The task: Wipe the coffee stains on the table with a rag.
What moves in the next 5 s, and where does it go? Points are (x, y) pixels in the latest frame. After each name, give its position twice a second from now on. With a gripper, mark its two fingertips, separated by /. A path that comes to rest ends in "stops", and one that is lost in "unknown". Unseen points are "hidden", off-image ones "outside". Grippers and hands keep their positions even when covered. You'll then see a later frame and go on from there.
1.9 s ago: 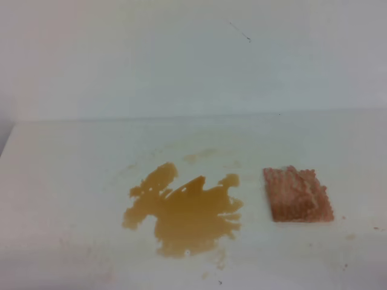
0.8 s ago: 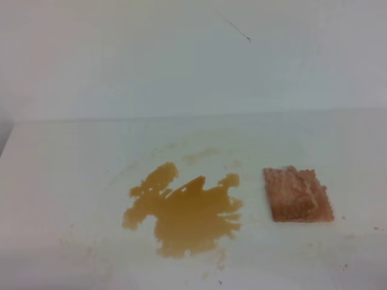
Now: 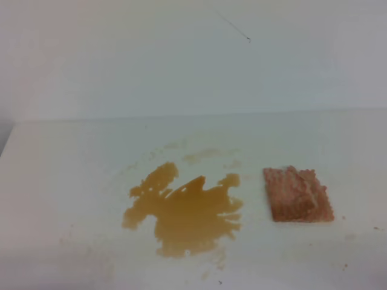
robot's right gripper: outside outside outside outside outside outside outside outside outside (345, 151)/(346, 151) (298, 169)/(323, 156)

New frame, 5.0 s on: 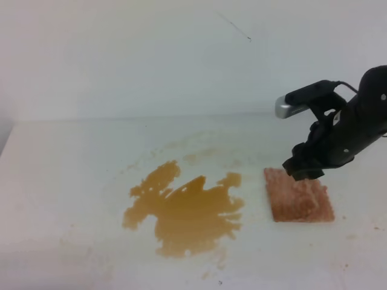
pink rag: (298, 196) (298, 196) (272, 202) (231, 206) (198, 191) (170, 184) (145, 219) (155, 213) (182, 186) (209, 159) (238, 163)
robot's right gripper: (296, 171)/(322, 157) (284, 190)/(309, 175) (270, 197)/(275, 194) (223, 203)/(226, 201) (193, 203)/(195, 201) (161, 170)/(164, 168) (132, 210)/(134, 208) (150, 206)/(152, 204) (195, 171)/(197, 170) (209, 150)/(211, 149) (240, 144)/(242, 143)

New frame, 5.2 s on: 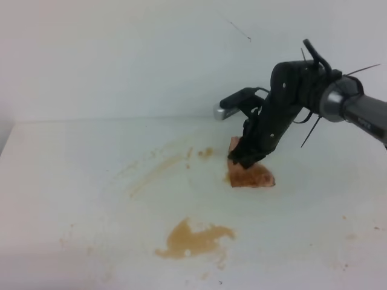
pink rag: (248, 166) (214, 205) (181, 242) (189, 241) (219, 216) (249, 191) (281, 181) (305, 194) (298, 201) stops
robot's right gripper: (243, 158)/(245, 156) (212, 206)/(214, 204) (175, 247)/(176, 245) (198, 245)/(200, 243) (235, 214)/(236, 212) (239, 176)/(241, 174) (291, 170)/(293, 168) (300, 182)/(313, 173) (323, 132)/(334, 125) outside outside

